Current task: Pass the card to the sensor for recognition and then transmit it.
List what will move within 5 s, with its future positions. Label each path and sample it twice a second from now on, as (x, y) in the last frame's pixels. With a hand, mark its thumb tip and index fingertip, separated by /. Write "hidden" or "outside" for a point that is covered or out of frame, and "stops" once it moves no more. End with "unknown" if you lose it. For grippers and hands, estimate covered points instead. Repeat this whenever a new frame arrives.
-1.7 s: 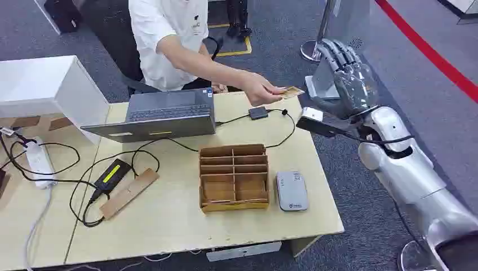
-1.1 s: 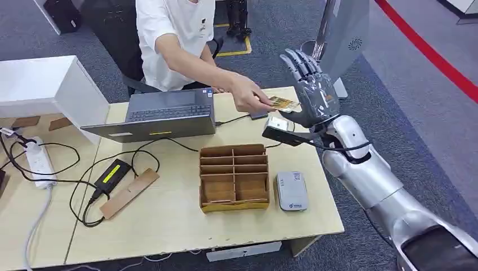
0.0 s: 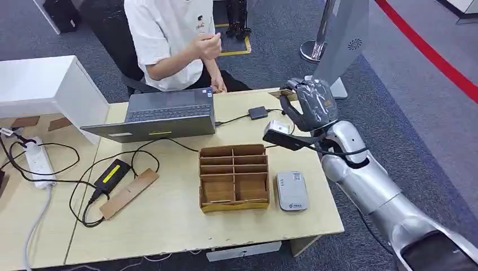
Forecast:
gold card: (282, 94) (289, 122) (295, 150) (295, 170) (291, 179) (291, 180) (293, 184) (295, 191) (297, 194) (300, 193) (292, 142)
robot hand: (282, 97)/(286, 87) (288, 124)/(290, 116) (294, 151)/(295, 144) (293, 171)/(292, 164) (288, 180)/(287, 174) (289, 181)/(288, 175) (291, 186)/(290, 180) (293, 193)/(291, 187) (295, 196)/(295, 189) (299, 196)/(299, 189) (291, 146)/(291, 138)
human hand on the left: (220, 34)/(220, 39) (215, 50)/(218, 55) (211, 66)/(215, 71) (208, 72)/(214, 79) (208, 76)/(215, 82) (209, 75)/(216, 81) (209, 73)/(216, 80) (209, 74)/(215, 80) (208, 75)/(215, 81) (208, 77)/(215, 83) (205, 78)/(211, 84)
human hand on the right: (215, 88)/(222, 92) (209, 80)/(215, 86) (202, 72)/(207, 80) (201, 69)/(206, 77) (203, 73)/(211, 80) (204, 74)/(213, 82) (203, 72)/(212, 80) (202, 72)/(211, 81) (202, 73)/(211, 82) (203, 75)/(211, 83) (234, 83)/(242, 81)

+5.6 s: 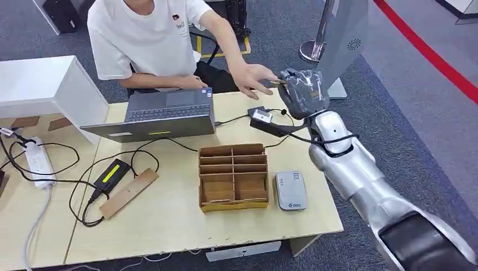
gold card: (282, 82) (258, 78) hidden (229, 64) hidden hidden hidden hidden hidden hidden hidden
robot hand: (281, 86)/(282, 76) (260, 82)/(259, 72) (255, 91)/(249, 68) (263, 101)/(256, 57) (276, 143)/(275, 102) (291, 195)/(297, 160) (283, 217)/(290, 176) (267, 227)/(274, 181) (258, 222)/(260, 178) (257, 212)/(254, 171) (257, 212)/(252, 171)
human hand on the left: (200, 79)/(207, 85) (201, 78)/(208, 85) (201, 79)/(208, 85) (203, 76)/(212, 85) (205, 76)/(213, 84) stops
human hand on the right: (270, 93)/(279, 79) (254, 83)/(261, 74) (249, 85)/(258, 82) (230, 65)/(239, 64) (215, 66)/(223, 68) (202, 73)/(208, 77) (200, 73)/(207, 79) (199, 71)/(205, 77) (199, 70)/(205, 76) (200, 71)/(207, 78) (201, 72)/(208, 79)

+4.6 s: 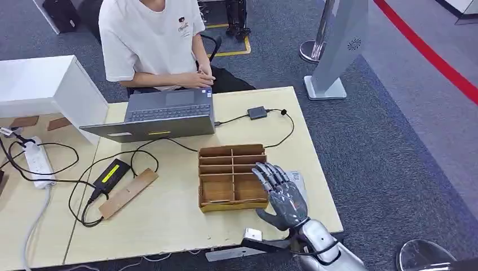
gold card: (220, 202) (220, 202) (220, 202) (220, 202) (220, 202) (220, 202) (220, 202) (219, 202) (220, 204) (225, 210) (228, 210)
wooden desk organizer: (234, 178) (234, 178) (234, 178) (234, 178) (234, 178) (234, 178) (234, 178) (234, 178) (235, 181) (239, 188) (242, 193)
robot hand: (257, 210)/(252, 169) (257, 212)/(252, 171) (258, 215)/(254, 174) (253, 214)/(249, 172) (249, 213)/(244, 171) (248, 213)/(244, 171) (249, 213)/(245, 171) (251, 211)/(246, 175) (253, 200)/(250, 192) (255, 202)/(252, 194) (257, 204)/(254, 195)

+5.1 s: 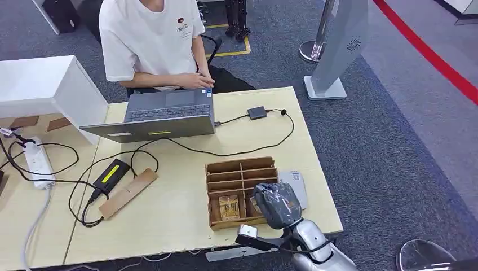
gold card: (260, 204) (262, 201) (262, 194) (266, 147) (269, 100) (270, 64) (263, 71) hidden hidden hidden hidden
robot hand: (258, 204)/(254, 195) (261, 202)/(257, 192) (261, 193)/(256, 181) (265, 148)/(261, 135) (268, 103)/(265, 89) (270, 69)/(268, 52) (266, 79)/(264, 49) (302, 89)/(301, 52) (337, 99)/(338, 55) outside outside
human hand on the left: (206, 76)/(214, 83) (206, 75)/(214, 82) (204, 73)/(213, 83) (203, 74)/(212, 83) (202, 75)/(211, 84) (202, 76)/(211, 84) (202, 76)/(211, 84) (207, 75)/(216, 83) (213, 75)/(221, 82) (216, 96)/(226, 101) (219, 123)/(231, 124)
human hand on the right: (201, 73)/(209, 81) (201, 73)/(209, 81) (206, 78)/(212, 87) (229, 76)/(235, 88) (253, 75)/(257, 89) (270, 73)/(274, 89) (264, 72)/(270, 84) (240, 73)/(246, 83) (216, 74)/(223, 82) (223, 76)/(228, 83) (238, 77)/(240, 85)

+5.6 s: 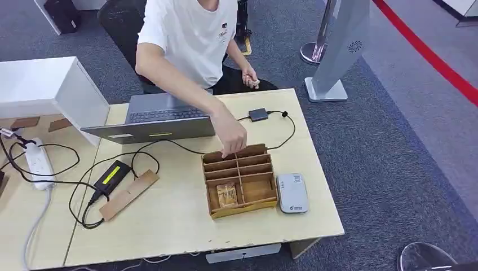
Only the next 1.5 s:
human hand on the left: (223, 156)/(237, 152) (227, 158)/(239, 156) (226, 173)/(238, 171) (224, 191)/(235, 189)

